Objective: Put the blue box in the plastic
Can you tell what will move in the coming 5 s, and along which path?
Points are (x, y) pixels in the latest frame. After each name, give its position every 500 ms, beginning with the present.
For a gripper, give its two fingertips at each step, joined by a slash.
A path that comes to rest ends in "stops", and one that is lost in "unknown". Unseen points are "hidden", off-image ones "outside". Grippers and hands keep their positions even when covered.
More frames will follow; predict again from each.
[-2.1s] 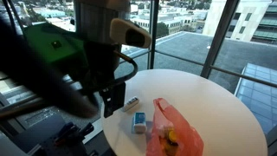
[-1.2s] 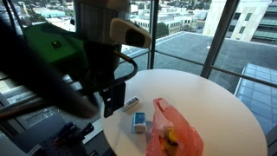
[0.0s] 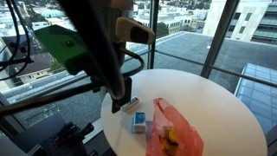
gripper: (114, 112)/(97, 93) (133, 105)/(115, 91) (147, 105)/(129, 95) (149, 109)/(131, 101) (149, 107)/(130, 102) (149, 107)/(130, 102) (150, 106)/(132, 102) (152, 108)/(135, 106) (150, 112)/(134, 110) (150, 117)/(134, 115) (148, 119)/(137, 118)

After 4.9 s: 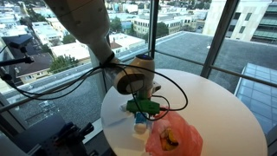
blue and white box: (140, 122) (142, 119) (143, 111) (148, 114) (153, 116) (158, 117) (164, 119) (168, 120) (166, 122) stops
gripper: (149, 119)/(136, 117) (148, 117)/(137, 116) (149, 110)/(138, 109) (156, 108)/(144, 106) (161, 112)/(148, 110) (166, 115)/(153, 112) (173, 116)/(160, 113) (176, 118)/(163, 115) (175, 120)/(161, 117) (175, 117)/(157, 113) (165, 107)/(147, 104)

